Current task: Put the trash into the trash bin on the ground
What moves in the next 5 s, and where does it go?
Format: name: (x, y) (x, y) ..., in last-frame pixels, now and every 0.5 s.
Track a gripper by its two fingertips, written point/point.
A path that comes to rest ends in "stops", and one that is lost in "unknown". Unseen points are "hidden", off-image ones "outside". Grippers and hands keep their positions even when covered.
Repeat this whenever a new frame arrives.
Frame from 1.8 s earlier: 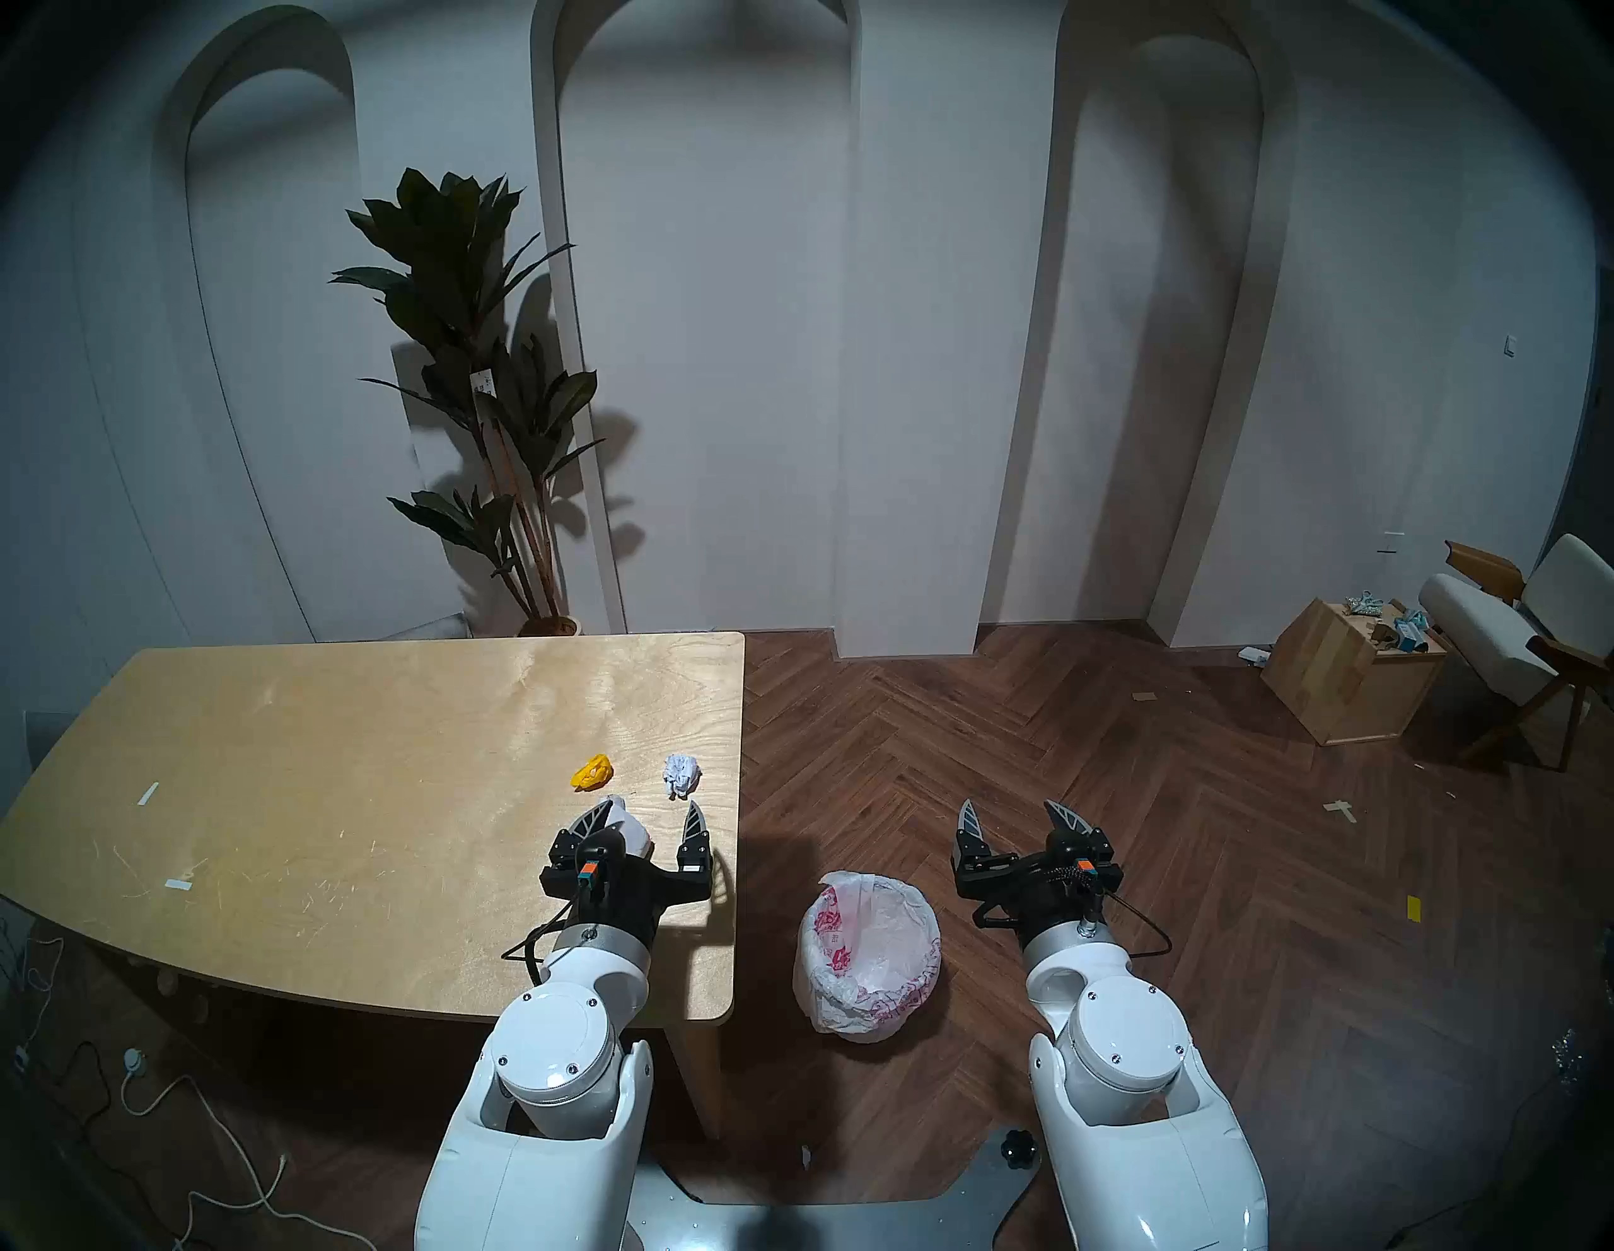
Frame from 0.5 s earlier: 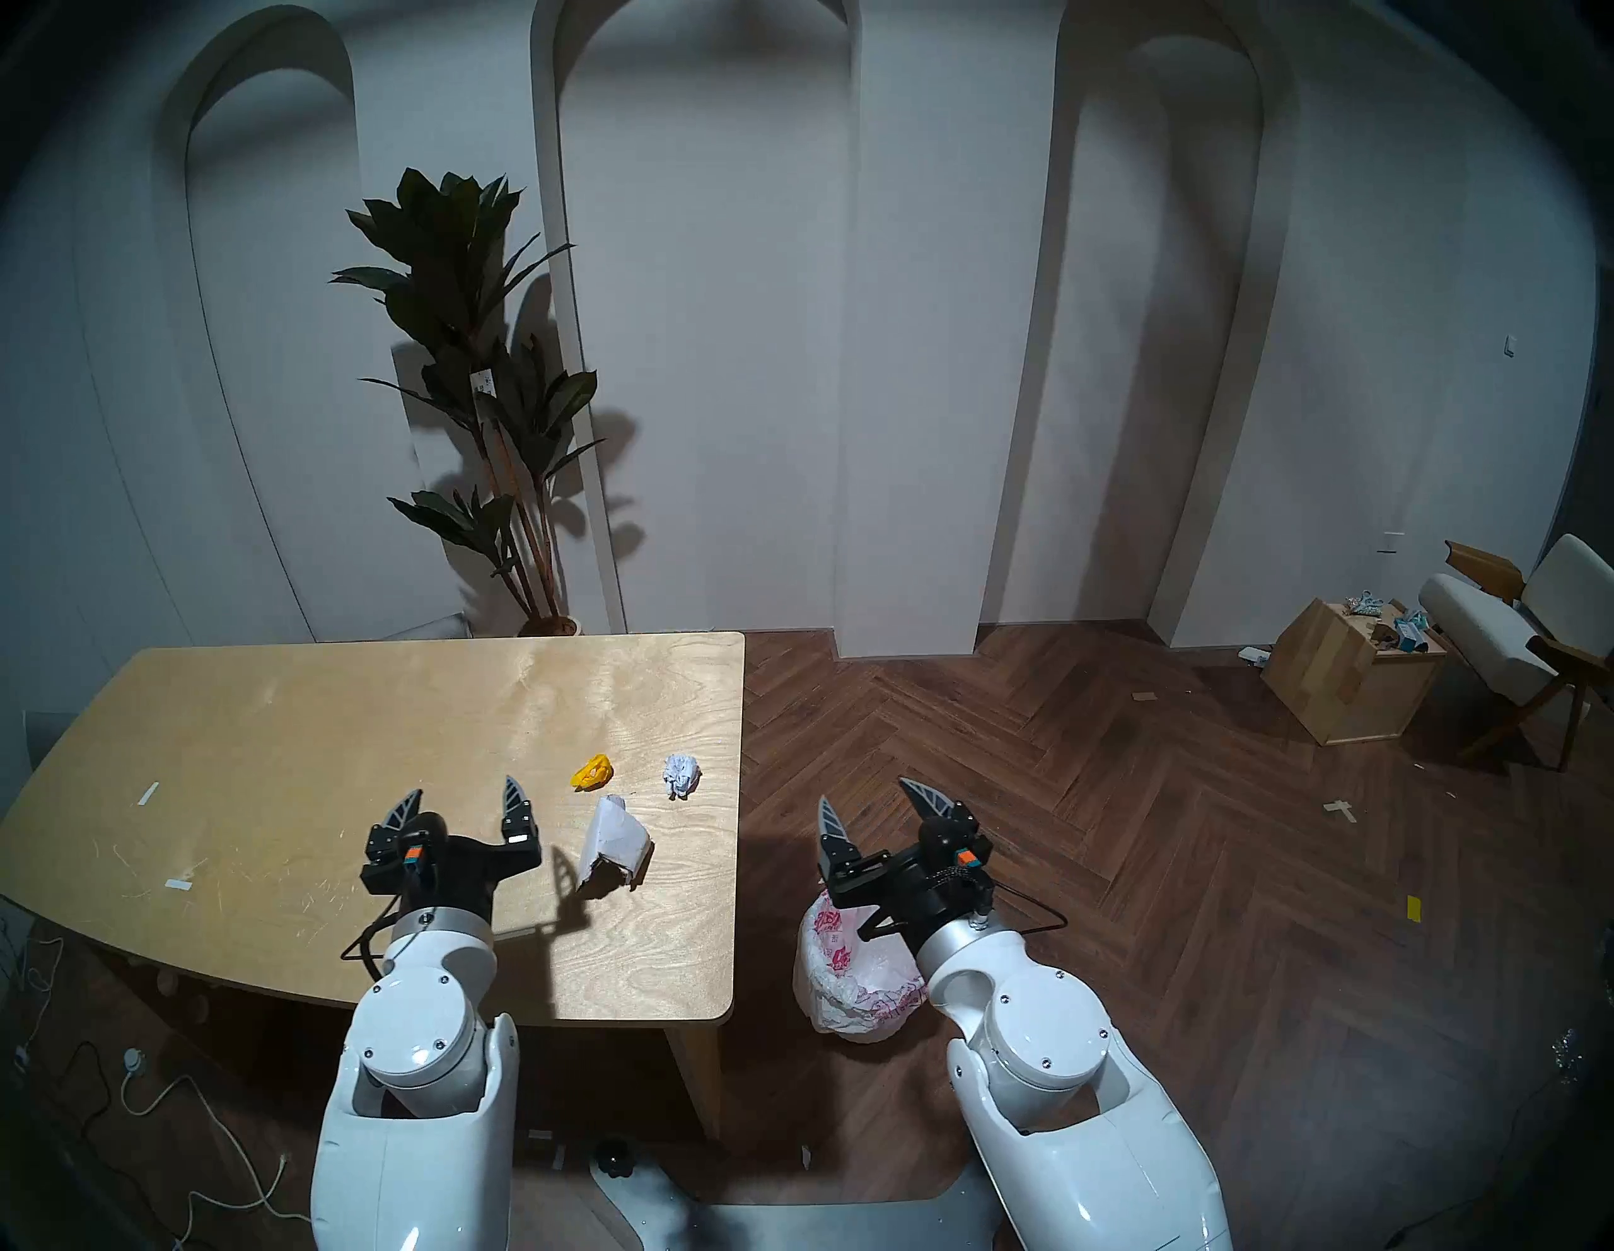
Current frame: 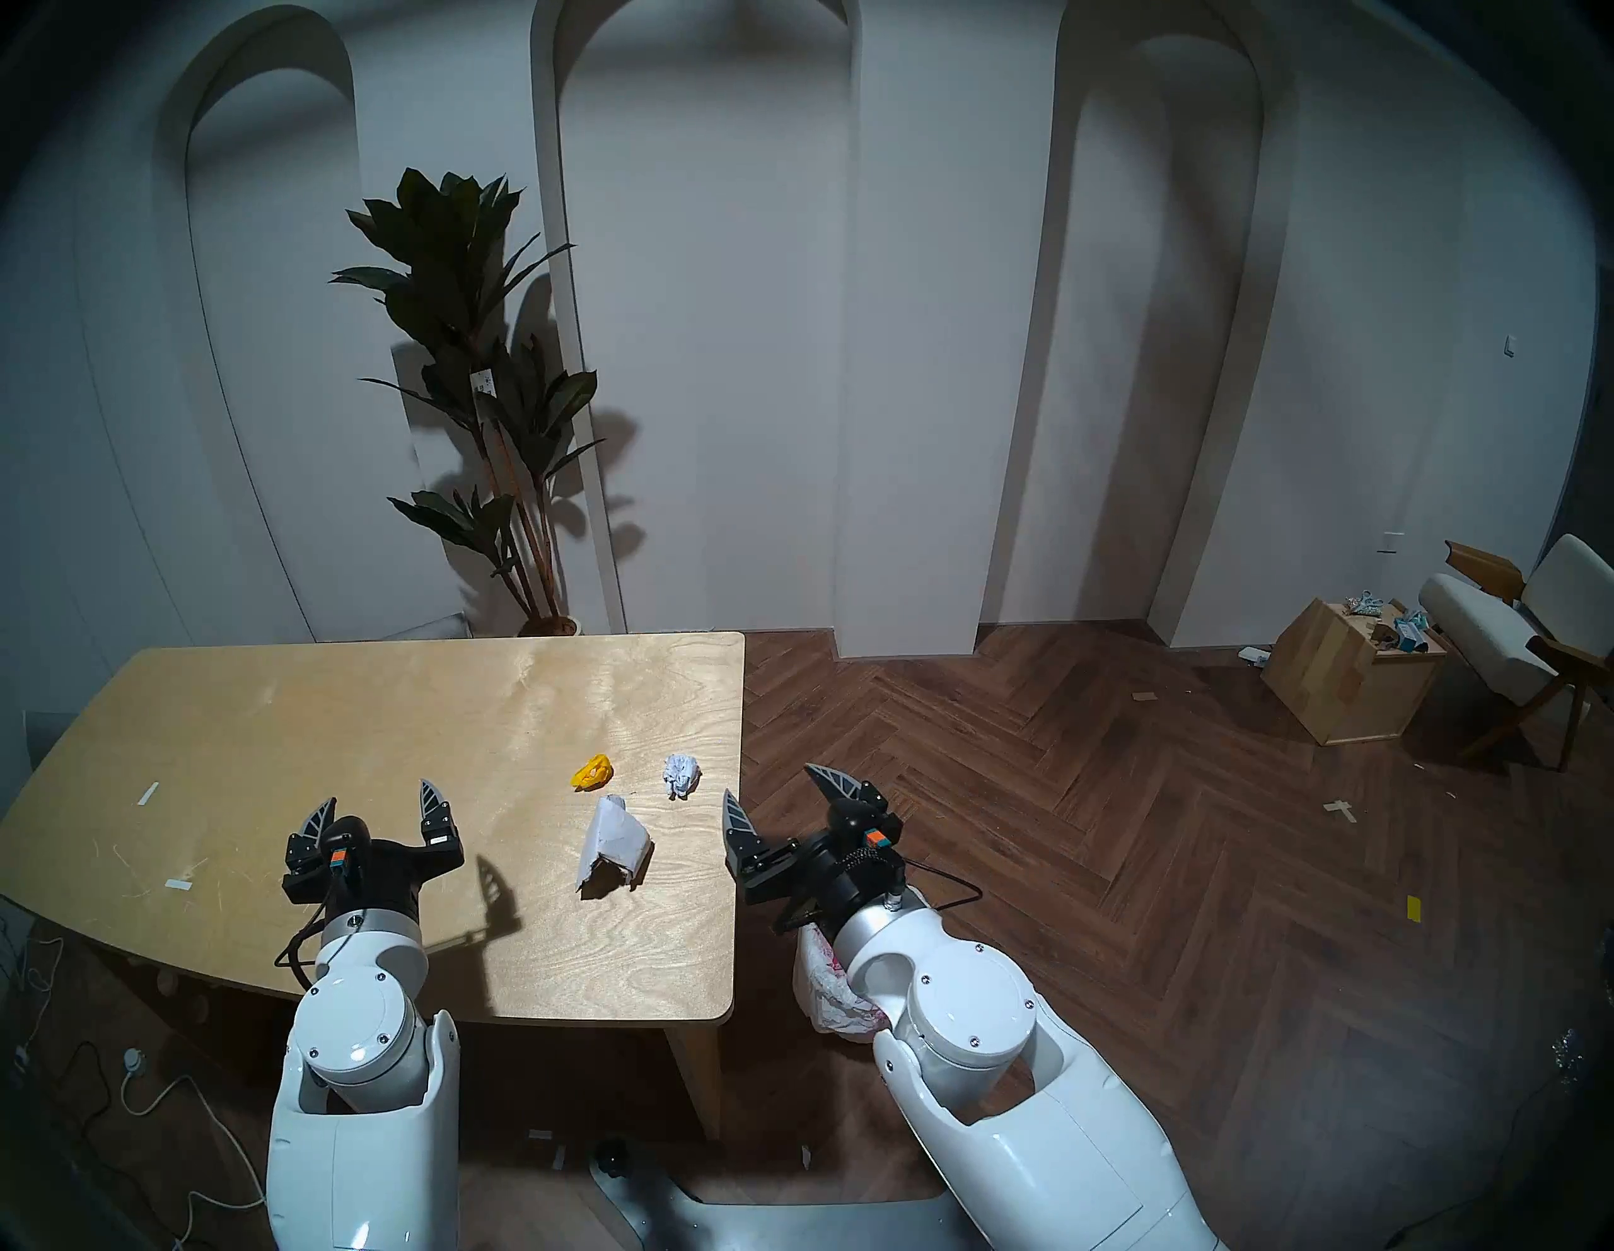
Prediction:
white torn paper carton: (613, 842) (613, 842) (613, 842) (613, 842) (613, 842) (610, 840) (598, 821) (640, 722) (794, 670) (880, 692) (913, 719)
robot's left gripper: (323, 807)/(409, 789) (317, 809)/(403, 791) (318, 808)/(404, 791) (269, 819)/(355, 800) (248, 821)/(333, 802) stops
robot's right gripper: (795, 770)/(720, 796) (708, 763)/(629, 790) (649, 802)/(569, 837) (630, 817)/(553, 847) (627, 818)/(551, 842) (623, 830)/(547, 844) (612, 830)/(560, 837) (605, 732)/(594, 732) (787, 664)/(778, 662) (895, 694)/(887, 693) (904, 730)/(896, 731)

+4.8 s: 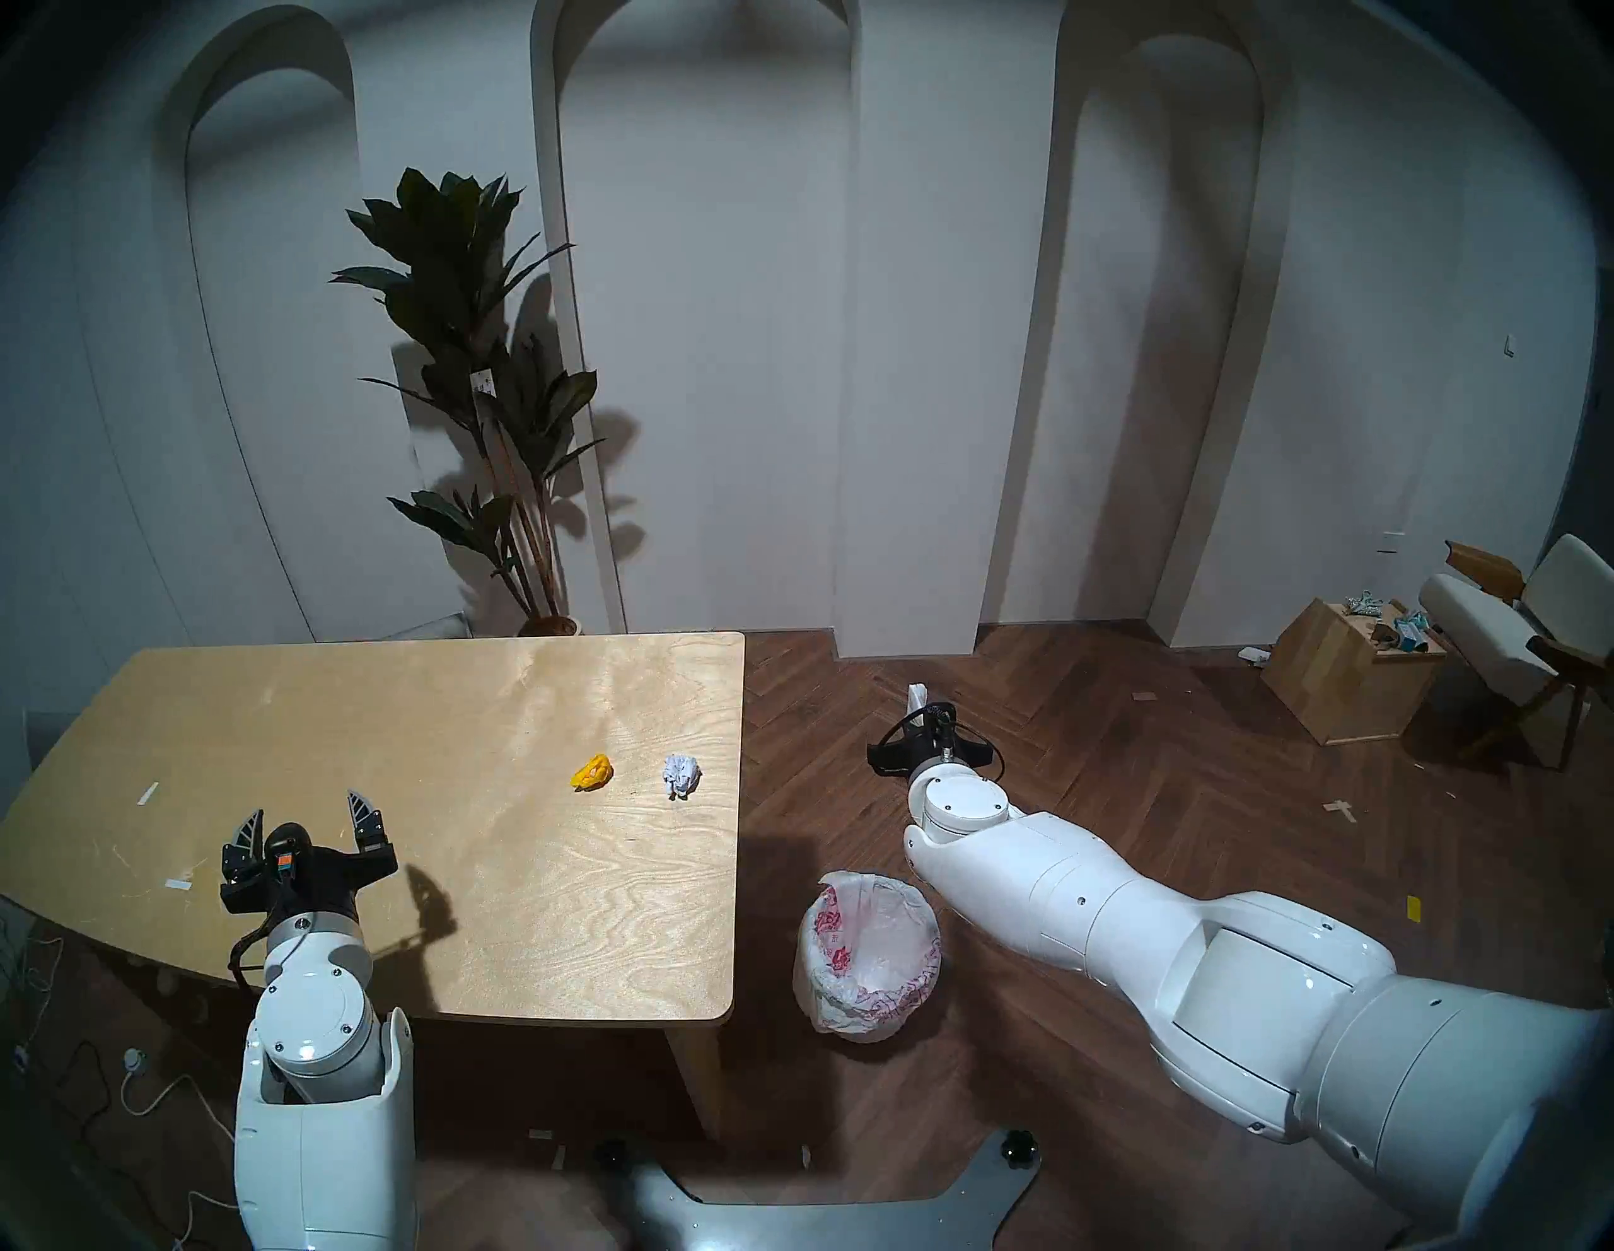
white torn paper carton: (918, 714) (905, 726) (893, 739) (888, 743) (883, 744) (867, 828) (847, 953) hidden hidden hidden hidden
robot's right gripper: (907, 716)/(900, 716) (894, 747)/(887, 748) (882, 748)/(874, 748) (881, 748)/(874, 749) (874, 747)/(867, 748) (870, 748)/(863, 749) (895, 747)/(840, 755) (906, 712)/(851, 715) (991, 642)/(935, 642) (1035, 657)/(979, 655) (1053, 651)/(997, 649)

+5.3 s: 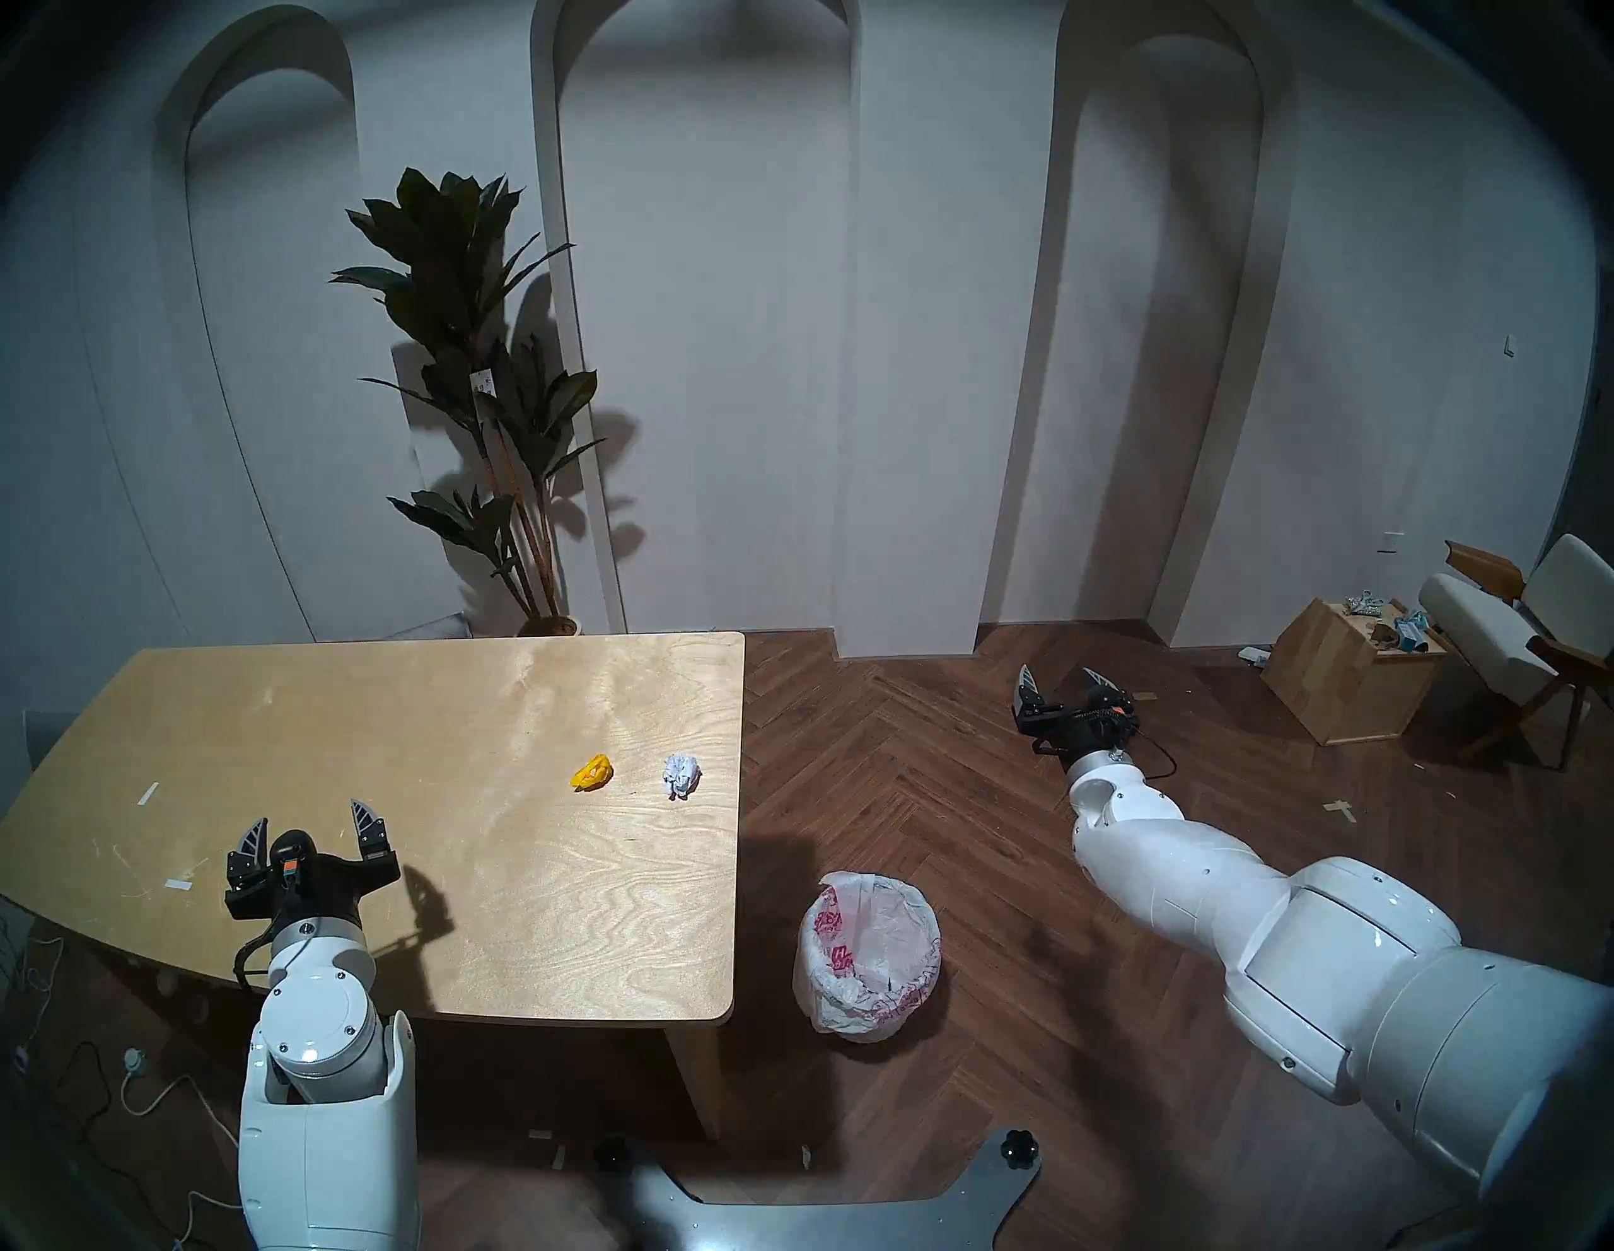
robot's left gripper: (253, 829)/(337, 811) (253, 830)/(337, 812) (253, 830)/(337, 812) (254, 830)/(337, 812) (309, 804)/(393, 790) (407, 775)/(490, 768) (457, 761)/(538, 759) (477, 752)/(556, 755) (486, 748)/(564, 756) stops
robot's right gripper: (1068, 665)/(1012, 663) (1098, 706)/(1042, 704) (1123, 714)/(1067, 713) (1139, 713)/(1083, 715) (1153, 735)/(1097, 739) (1133, 754)/(1079, 762) (1109, 769)/(1057, 781) (1113, 764)/(1062, 778) (1120, 759)/(1072, 775) (1160, 752)/(1112, 763) (1212, 766)/(1166, 765)

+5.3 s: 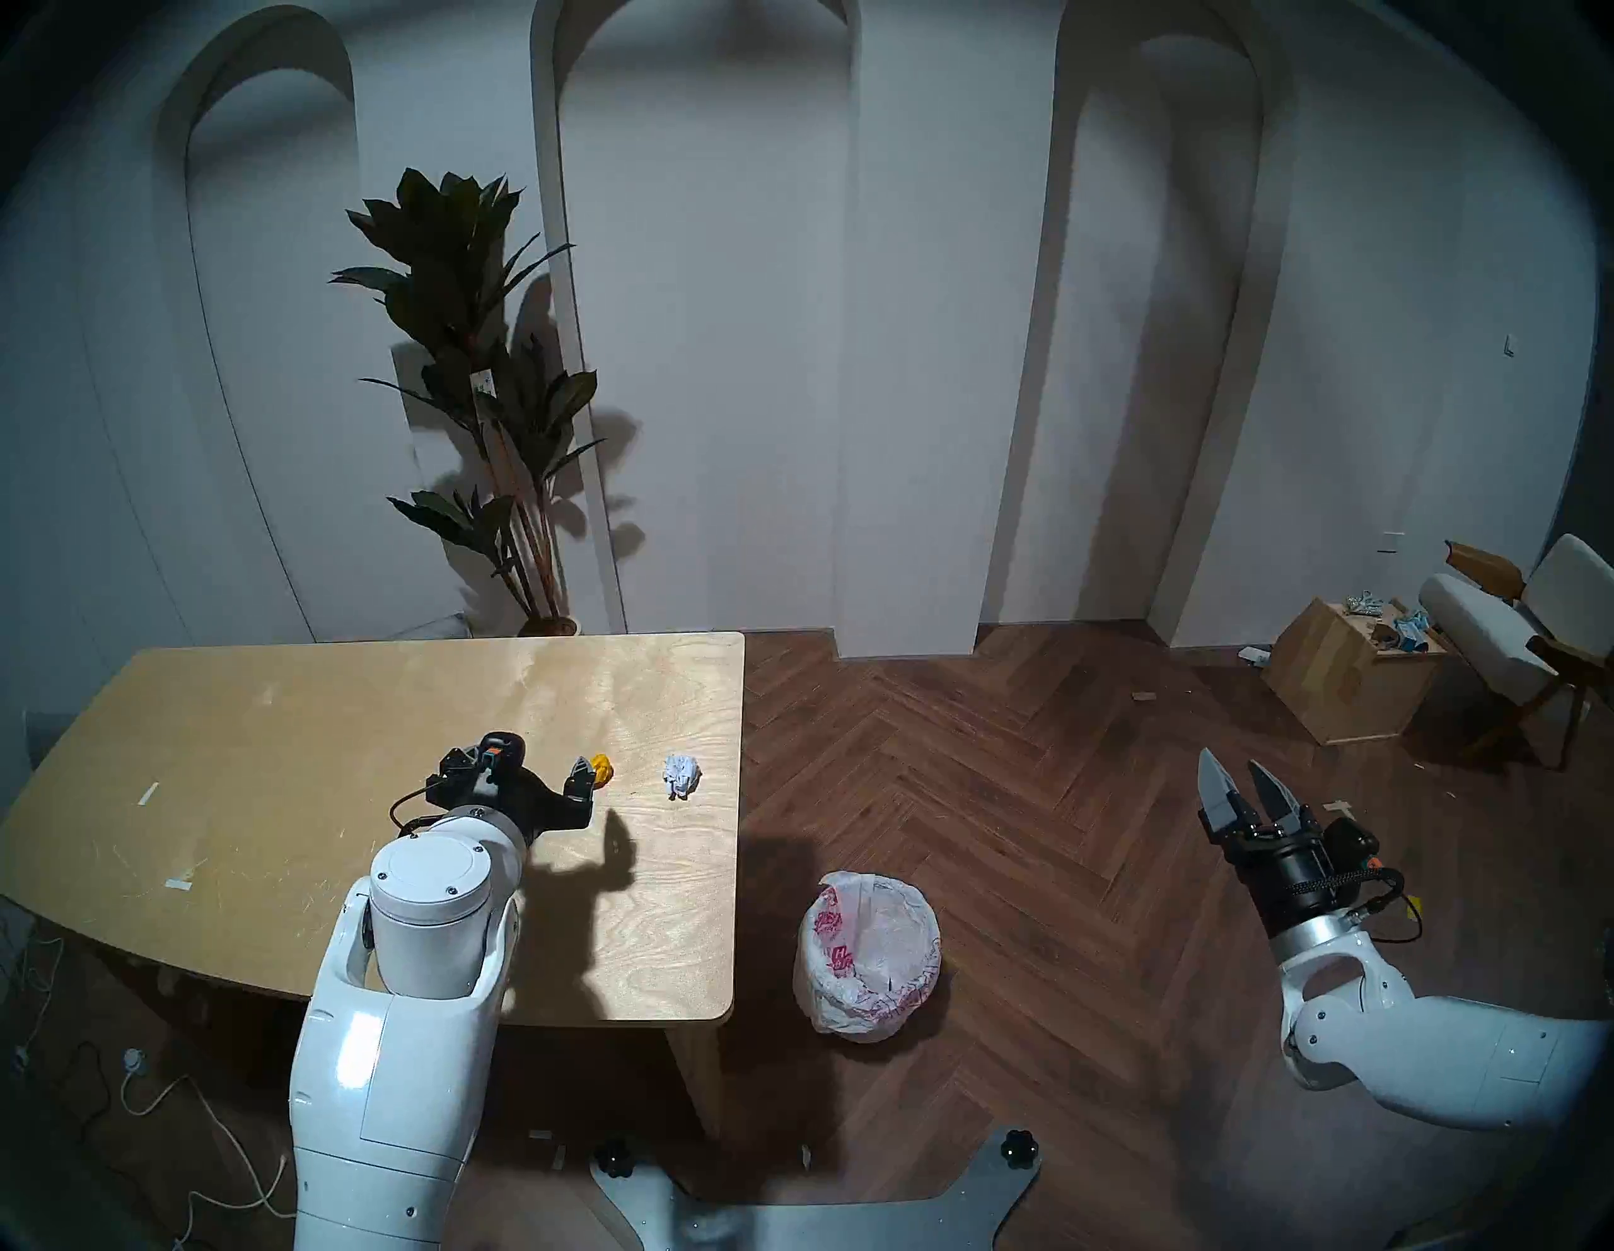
robot's left gripper: (494, 751)/(569, 764) (495, 757)/(569, 771) (498, 757)/(572, 770) (537, 767)/(608, 782) (537, 756)/(609, 771) (536, 754)/(607, 769) (529, 769)/(597, 780) (513, 751)/(580, 761) (516, 745)/(583, 754) (528, 753)/(595, 762) (541, 769)/(606, 777)

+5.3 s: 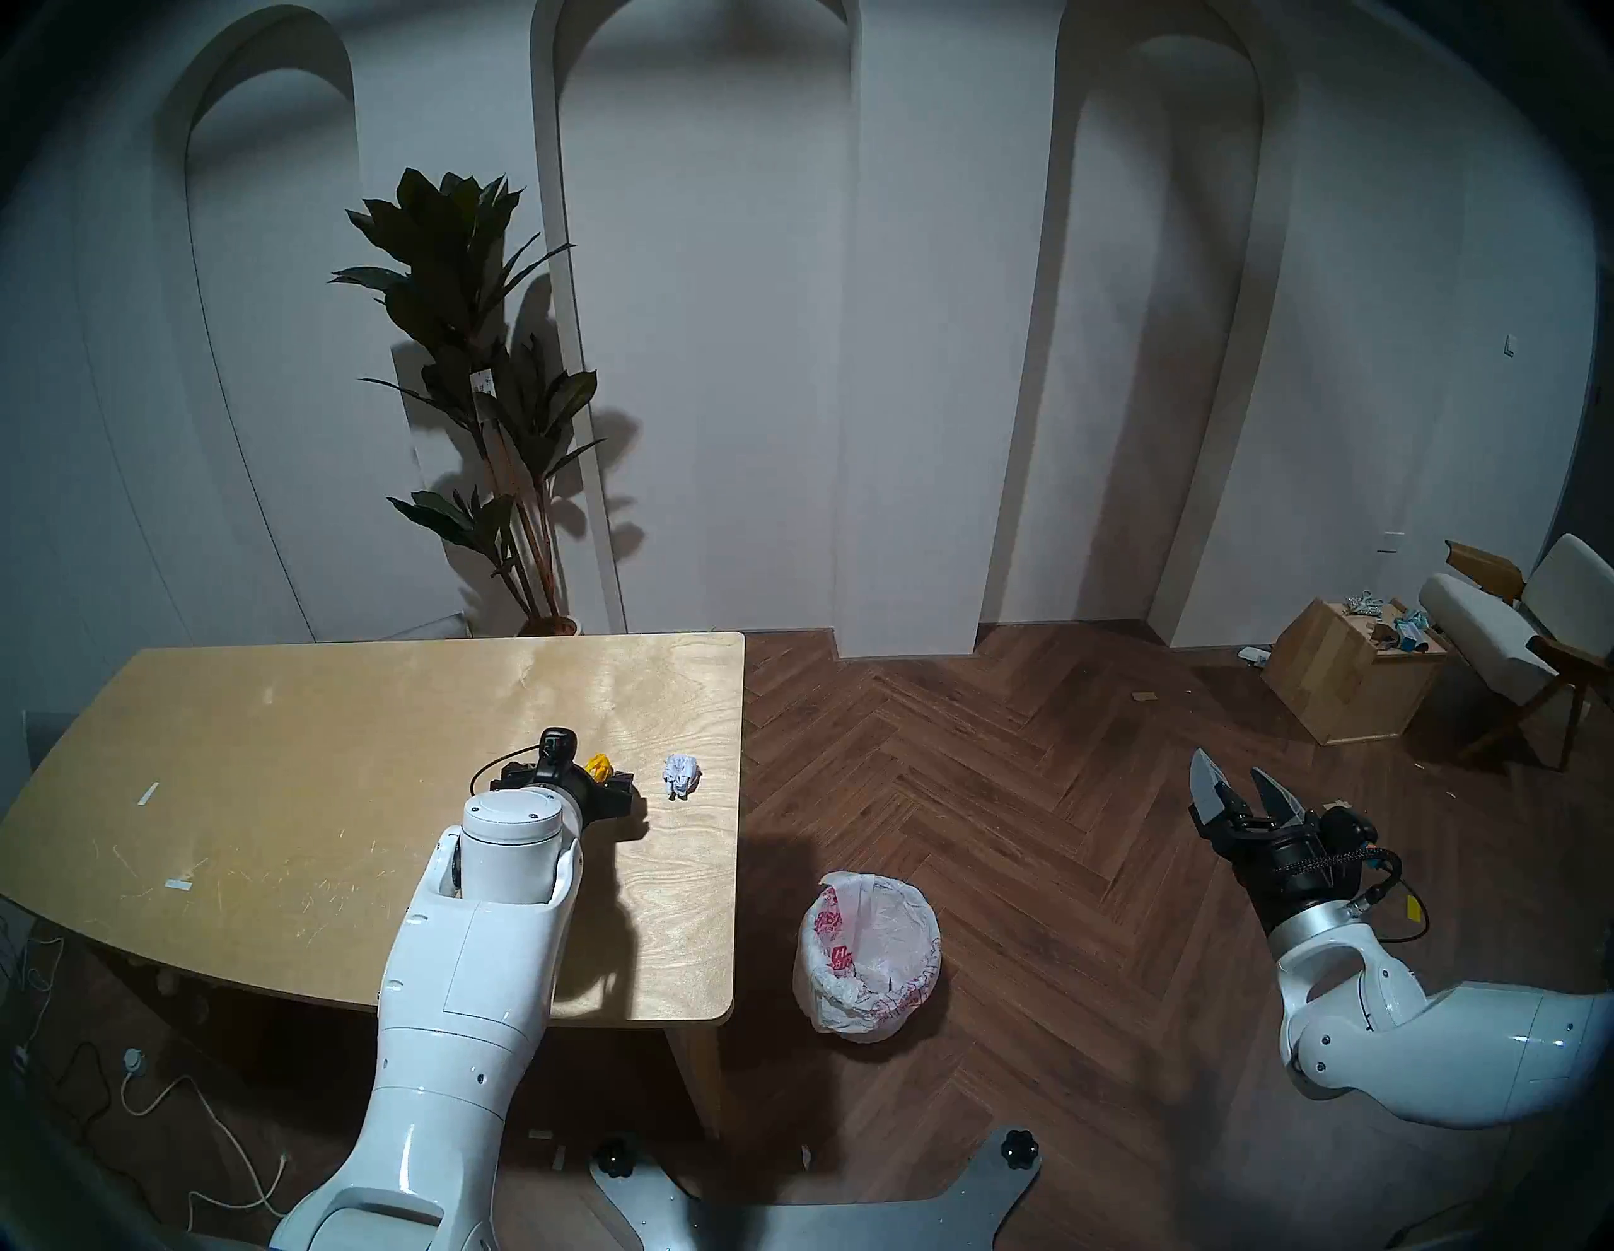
yellow crumpled paper: (593, 772) (582, 769) (582, 731) (628, 709) hidden hidden hidden hidden hidden hidden hidden
robot's left gripper: (541, 772)/(605, 778) (565, 771)/(591, 773) (579, 738)/(583, 738) (637, 704)/(642, 704) (717, 683)/(719, 684) (774, 690)/(777, 690) (805, 687)/(807, 687) (831, 695)/(833, 696) (848, 704)/(850, 704) (856, 706)/(858, 706) (861, 708)/(871, 710)

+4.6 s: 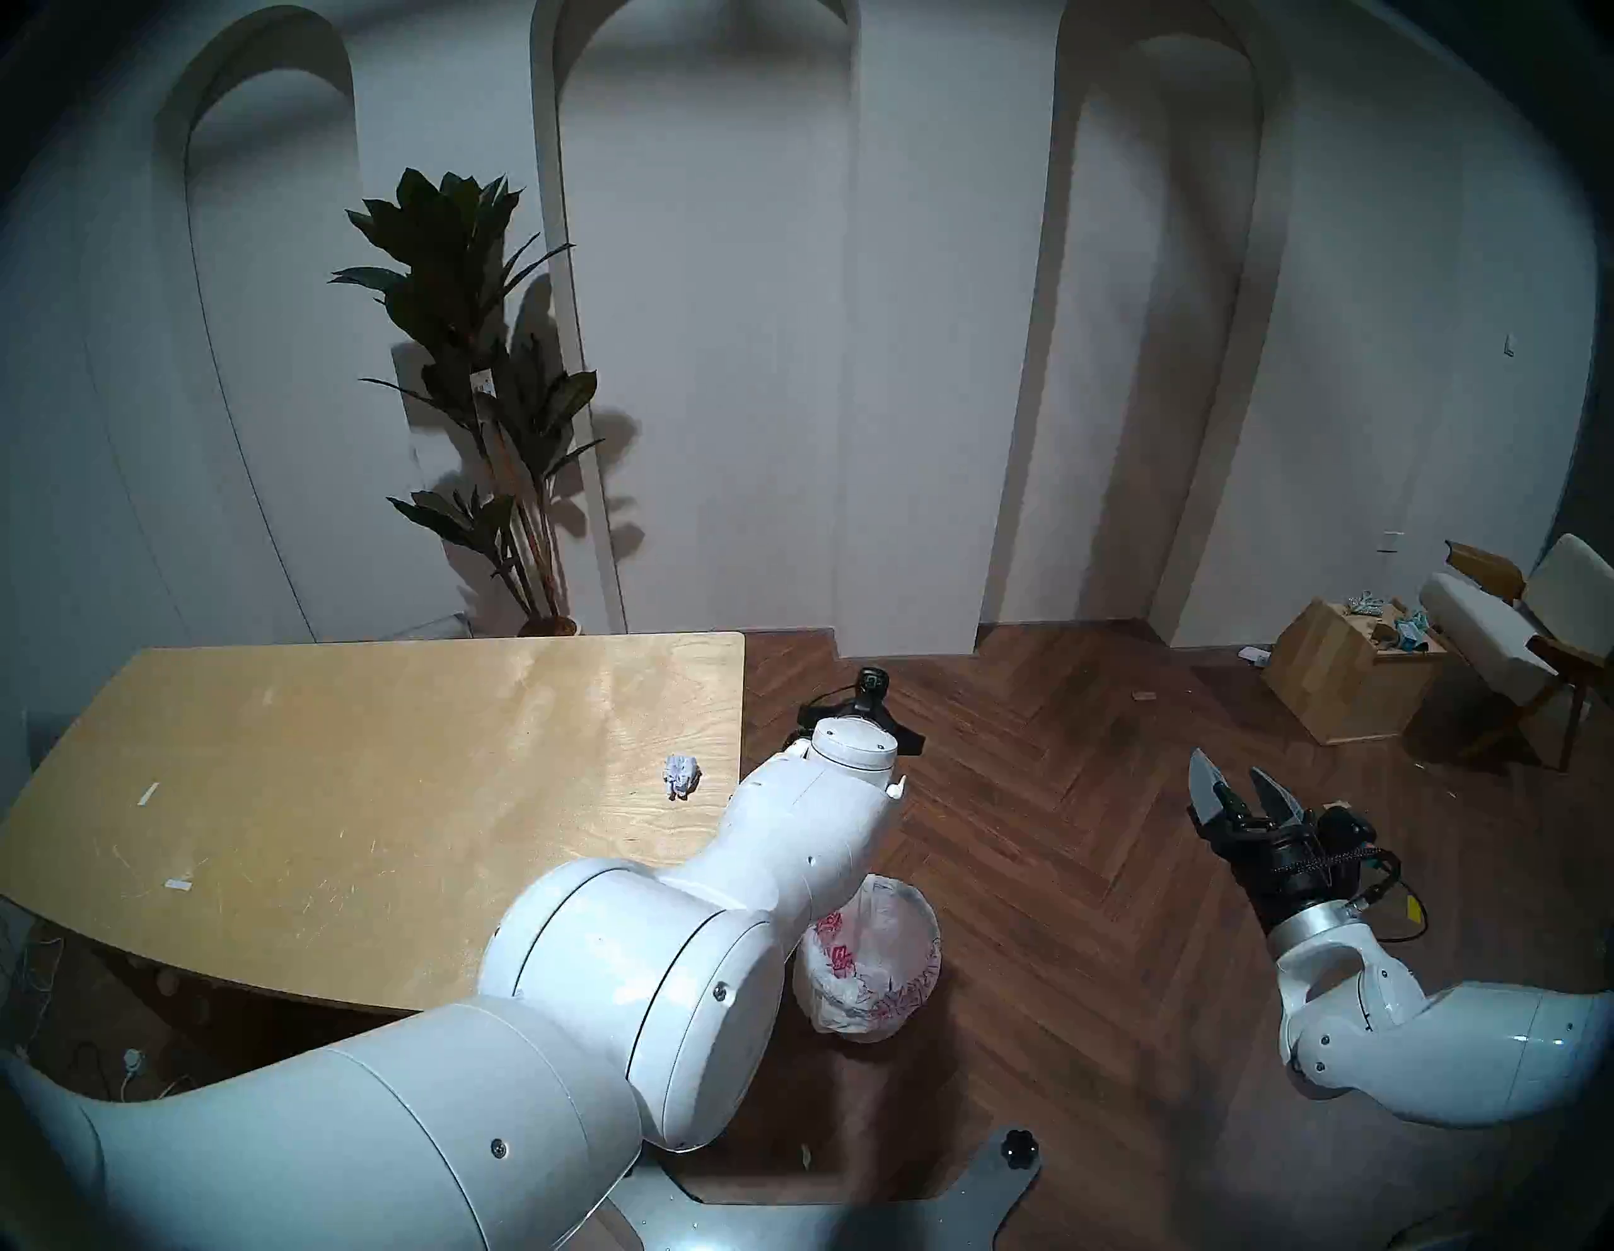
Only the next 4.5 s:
robot's left gripper: (858, 706)/(860, 707) (862, 704)/(874, 707) (841, 701)/(898, 716) (816, 661)/(874, 674) (688, 593)/(746, 601) (538, 552)/(600, 555) (455, 558)/(519, 563) (424, 572)/(488, 578) (383, 610)/(447, 619) (341, 590)/(407, 602)

